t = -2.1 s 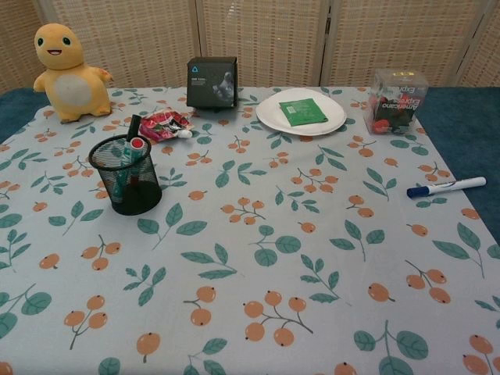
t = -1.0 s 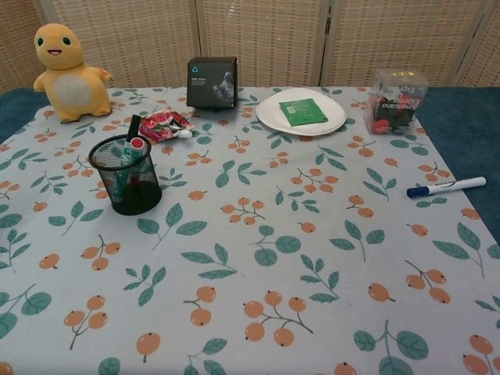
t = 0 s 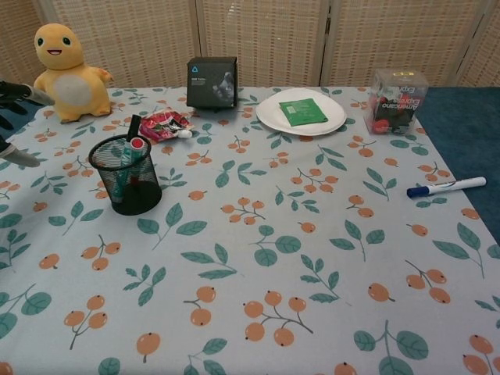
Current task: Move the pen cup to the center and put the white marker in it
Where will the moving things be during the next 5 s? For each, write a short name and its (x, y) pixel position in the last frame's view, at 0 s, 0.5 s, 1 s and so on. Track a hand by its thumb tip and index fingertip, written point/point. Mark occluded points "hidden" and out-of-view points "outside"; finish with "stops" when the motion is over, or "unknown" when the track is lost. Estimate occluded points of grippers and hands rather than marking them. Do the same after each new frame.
black mesh pen cup: (127, 175) (127, 175) (127, 175) (127, 175) (128, 175) (128, 175) (129, 175) (131, 177) (135, 168) (167, 159) (205, 163)
left robot hand: (39, 163)/(53, 103) (59, 156)/(60, 108) (66, 165)/(65, 117) (79, 168)/(78, 122) (98, 177)/(98, 130) (112, 185)/(111, 136) (128, 184)/(125, 133) (140, 180)/(136, 132) (145, 167)/(137, 120) (180, 158)/(167, 107) (220, 162)/(204, 111)

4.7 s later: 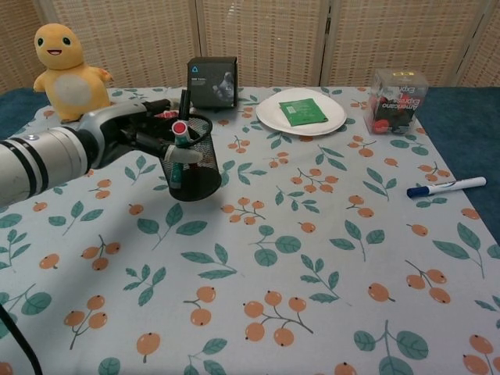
black mesh pen cup: (187, 158) (216, 166) (235, 170) (241, 175) (243, 180) stops
left robot hand: (202, 157)/(188, 104) (232, 165)/(214, 116) (251, 170)/(235, 121) (255, 178)/(245, 125) (254, 177)/(250, 120) (181, 156)/(185, 88) outside outside outside outside outside
right robot hand: outside outside outside outside outside outside outside outside (498, 172)/(495, 147) (476, 185)/(461, 162) (452, 195)/(439, 176)

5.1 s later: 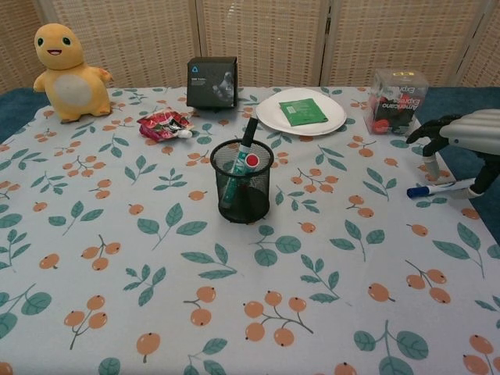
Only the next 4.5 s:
white marker with blue cap: (446, 187) (446, 187) (445, 186) (439, 170) (405, 100) (340, 55) (268, 77) (238, 115) (230, 154) (233, 170)
right robot hand: (448, 196)/(436, 178) (437, 195)/(428, 179) (435, 195)/(433, 181) (430, 181)/(438, 166) (401, 112)/(415, 97) (332, 59)/(349, 46) (259, 78)/(276, 68) (231, 114)/(242, 100) (265, 124)/(263, 59) outside

